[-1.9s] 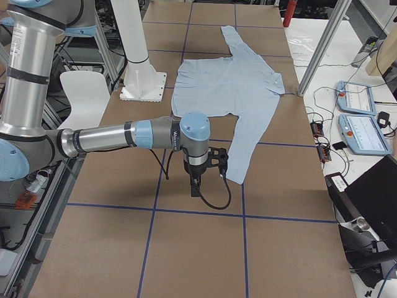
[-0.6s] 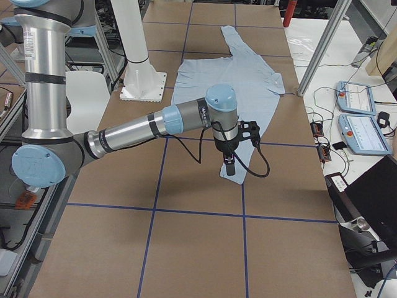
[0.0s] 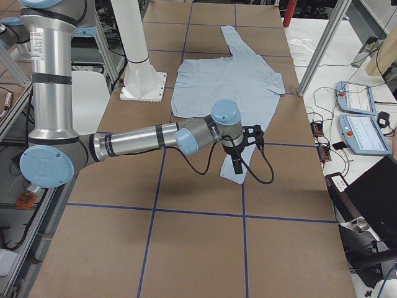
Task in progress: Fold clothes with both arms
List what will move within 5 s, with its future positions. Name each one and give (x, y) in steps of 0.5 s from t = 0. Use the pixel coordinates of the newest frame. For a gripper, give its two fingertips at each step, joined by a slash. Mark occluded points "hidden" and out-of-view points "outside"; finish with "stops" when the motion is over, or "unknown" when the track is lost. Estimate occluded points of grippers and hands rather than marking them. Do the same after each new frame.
robot's right gripper: (236, 152)/(239, 171) (237, 155)/(236, 172) (233, 163)/(231, 179) (232, 169)/(231, 181) (233, 169)/(231, 180) (232, 171)/(231, 179) (232, 174)/(232, 174) (241, 149)/(241, 149) (258, 98)/(258, 98) (252, 68)/(252, 68) (243, 59)/(243, 59)

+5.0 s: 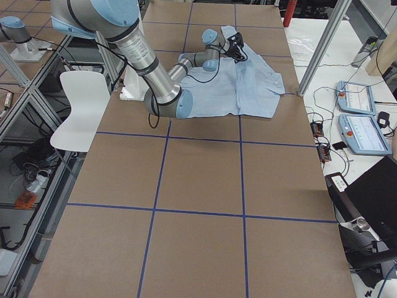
robot's left gripper: outside outside outside outside (240, 4)/(236, 9) (235, 15)/(232, 19) (228, 20)/(226, 24) (225, 25)/(222, 28) (224, 26)/(221, 30) stops
robot's right gripper: (243, 59)/(243, 59) (238, 54)/(238, 54) (237, 50)/(238, 58) (252, 63)/(251, 73) (263, 82)/(264, 94) (266, 100)/(269, 114) (262, 105)/(265, 120) (261, 107)/(264, 122) stops

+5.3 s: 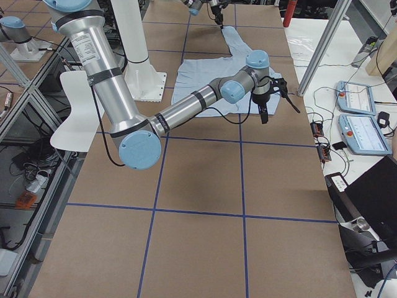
robot's left gripper: (222, 29)/(222, 30) (224, 29)/(224, 29) (232, 30)/(232, 30) (246, 33)/(246, 33) (247, 50)/(247, 50) (242, 67)/(242, 67) (231, 80)/(230, 81) (226, 74)/(221, 76) (219, 60)/(214, 63) (207, 54)/(204, 59) (196, 55)/(194, 61)
robot's right gripper: (261, 108)/(264, 123) (261, 108)/(264, 123) (261, 108)/(264, 123) (261, 108)/(264, 123) (260, 108)/(264, 123) (261, 108)/(264, 123) (260, 108)/(264, 123) (255, 105)/(258, 119) (232, 96)/(231, 110) (209, 96)/(206, 109) (204, 96)/(201, 109)

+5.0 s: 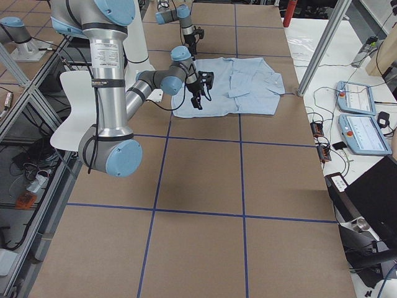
robot's left gripper: (196, 55)/(194, 61) (191, 57)/(189, 63) (188, 60)/(187, 63) (188, 60)/(187, 62) (187, 61)/(186, 63) (186, 61)/(186, 62) (186, 60)/(186, 60) stops
robot's right gripper: (204, 96)/(201, 109) (203, 96)/(201, 109) (203, 96)/(201, 109) (203, 96)/(200, 109) (203, 96)/(200, 109) (202, 97)/(199, 109) (198, 97)/(195, 109) (189, 99)/(186, 110) (184, 109)/(182, 116) (181, 113)/(179, 120) (178, 114)/(176, 119)

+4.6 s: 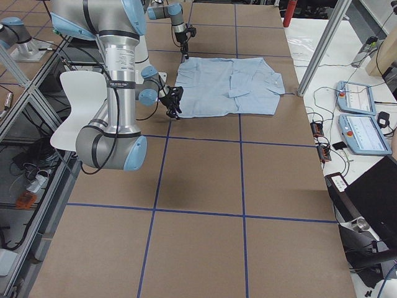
light blue shirt: (227, 87) (227, 87) (227, 87) (227, 87) (226, 87) (222, 84) (217, 82) (216, 83) (222, 85) (228, 87) (231, 88)
robot's left gripper: (188, 60)/(188, 60) (188, 59)/(188, 59) (188, 59)/(188, 59) (188, 59)/(188, 59) (188, 59)/(188, 59) (185, 54)/(185, 54) (175, 35)/(175, 35) (184, 31)/(184, 31) (209, 31)/(209, 31) (226, 41)/(226, 41) (236, 54)/(236, 54)
robot's right gripper: (181, 113)/(179, 120) (177, 114)/(176, 119) (176, 116)/(176, 118) (177, 116)/(176, 118) (178, 115)/(178, 115) (176, 105)/(176, 105) (165, 86)/(165, 86) (175, 76)/(175, 76) (206, 73)/(206, 73) (227, 85)/(227, 85) (239, 99)/(238, 99)

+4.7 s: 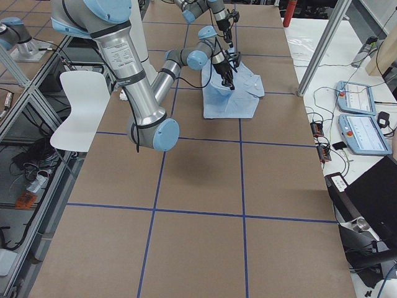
light blue shirt: (230, 88) (231, 88) (232, 88) (233, 88) (233, 88) (233, 88) (233, 88) (233, 88) (232, 86) (231, 83) (237, 76)
robot's left gripper: (232, 48)/(232, 48) (238, 56)/(238, 56) (243, 54)/(243, 54) (245, 52)/(245, 52) (246, 49)/(244, 54) (234, 47)/(230, 53) (214, 55)/(211, 60) (211, 59)/(209, 64) (211, 63)/(210, 64) (217, 56)/(217, 56) (240, 45)/(240, 45)
robot's right gripper: (233, 90)/(233, 90) (241, 107)/(241, 107) (246, 110)/(246, 110) (248, 112)/(248, 112) (249, 105)/(247, 111) (248, 100)/(246, 111) (248, 100)/(246, 111) (248, 100)/(246, 110) stops

